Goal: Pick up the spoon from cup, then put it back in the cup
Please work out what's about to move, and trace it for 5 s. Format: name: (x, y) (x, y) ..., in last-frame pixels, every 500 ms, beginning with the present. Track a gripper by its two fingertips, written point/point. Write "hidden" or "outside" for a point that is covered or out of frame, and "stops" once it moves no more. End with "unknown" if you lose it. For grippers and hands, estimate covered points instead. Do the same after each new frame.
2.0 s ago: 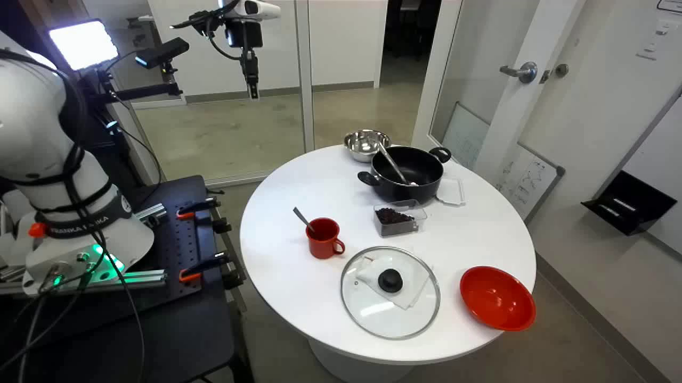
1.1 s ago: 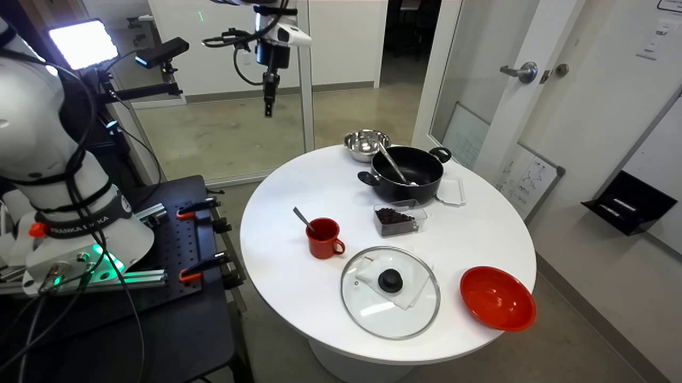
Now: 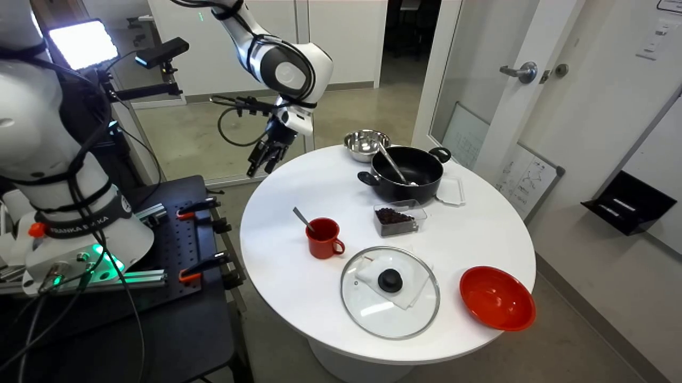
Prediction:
gripper: (252, 178)/(268, 174) (241, 163)/(257, 169) (277, 147)/(284, 153) (283, 146)/(288, 153) (308, 158)/(305, 161) (315, 173)/(303, 171) (317, 169)/(304, 168) (325, 145)/(308, 148) (309, 167)/(287, 170) (304, 181)/(280, 188) (301, 182)/(277, 187)

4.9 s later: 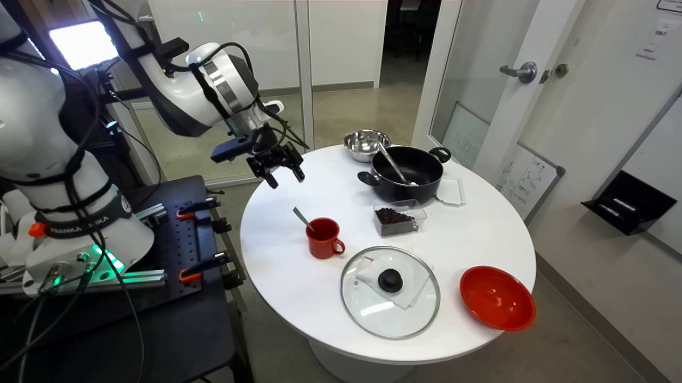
gripper: (303, 179)/(278, 186) (297, 188)/(273, 191) (293, 194)/(269, 196) (298, 198)/(274, 200) (306, 197)/(283, 199) (308, 205)/(285, 205) (310, 213)/(287, 212) (310, 216)/(286, 214) (311, 216)/(287, 215) (310, 218)/(290, 216) (310, 218)/(295, 217)

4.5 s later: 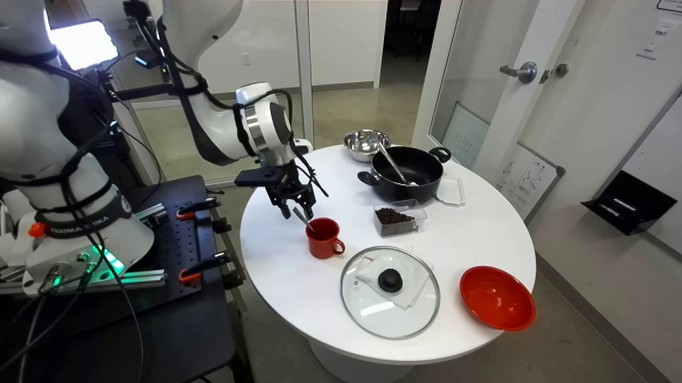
gripper: (310, 218)/(290, 216) (310, 218)/(295, 217) (308, 218)/(299, 217) (311, 217)/(297, 216) (317, 213)/(291, 212) (317, 206)/(291, 207) (312, 203)/(285, 204) (308, 204)/(283, 205) (301, 207)/(292, 207) (300, 207)/(292, 208) (306, 204)/(284, 205)

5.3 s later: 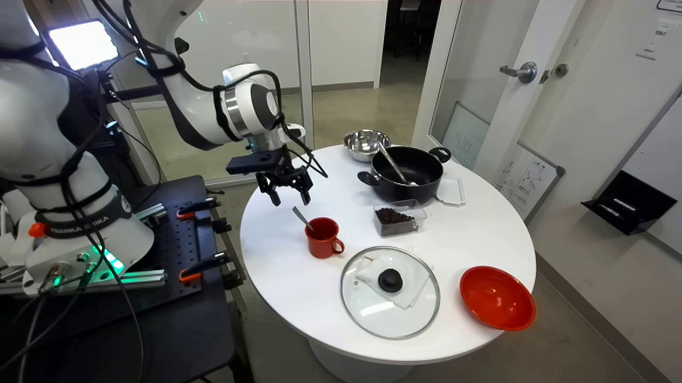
metal spoon: (311, 228) (311, 228) (311, 228) (310, 228) (309, 227) (313, 224) (323, 213) (348, 176) (351, 155) (353, 147) (362, 147)
red mug: (323, 237) (323, 237) (323, 237) (322, 237) (322, 236) (324, 236) (332, 239) (344, 236) stops
gripper: (307, 203)/(280, 204) (306, 203)/(279, 204) (305, 205)/(278, 206) (301, 209)/(283, 209) (295, 209)/(293, 209) (300, 206)/(298, 206) (313, 196)/(312, 196) (329, 155)/(328, 156) (333, 134)/(331, 134) (342, 124)/(340, 124) (353, 123)/(351, 124)

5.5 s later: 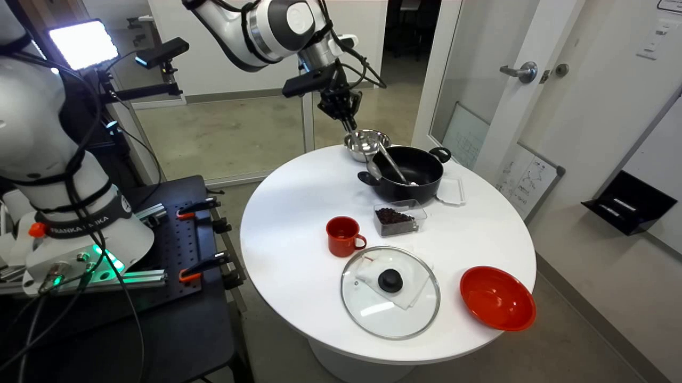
metal spoon: (363, 152) (365, 169) (371, 171) (373, 175) (372, 179) (372, 184) (371, 187) stops
gripper: (354, 130)/(353, 130) (358, 153)/(356, 153) (369, 152)/(367, 152) (369, 158)/(368, 158) (371, 164)/(370, 164) (370, 168)/(368, 167) (369, 169)/(367, 169) (367, 168)/(366, 167) (368, 167)/(367, 167) (371, 174)/(369, 174) (373, 174)/(371, 174)

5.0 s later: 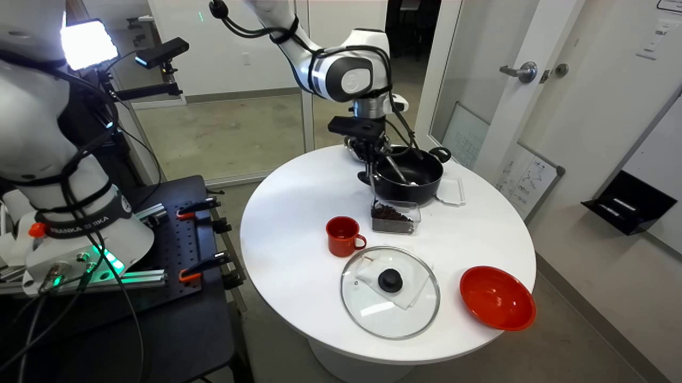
metal spoon: (374, 190) (375, 192) (376, 195) (378, 198) (380, 199) (384, 202) (392, 206) (398, 209) (400, 210) (403, 209) (406, 209)
clear container of dark beans: (395, 217) (395, 217) (395, 217) (395, 217) (396, 218) (402, 220) (413, 225) (420, 227) stops
gripper: (373, 174)/(371, 174) (375, 177)/(373, 176) (373, 177)/(371, 177) (375, 179)/(373, 178) (376, 180)/(374, 179) (380, 181)/(378, 181) (386, 186)/(385, 187) (393, 189)/(391, 189) (394, 192)/(393, 192) (399, 187)/(397, 187) (400, 187)/(399, 187)

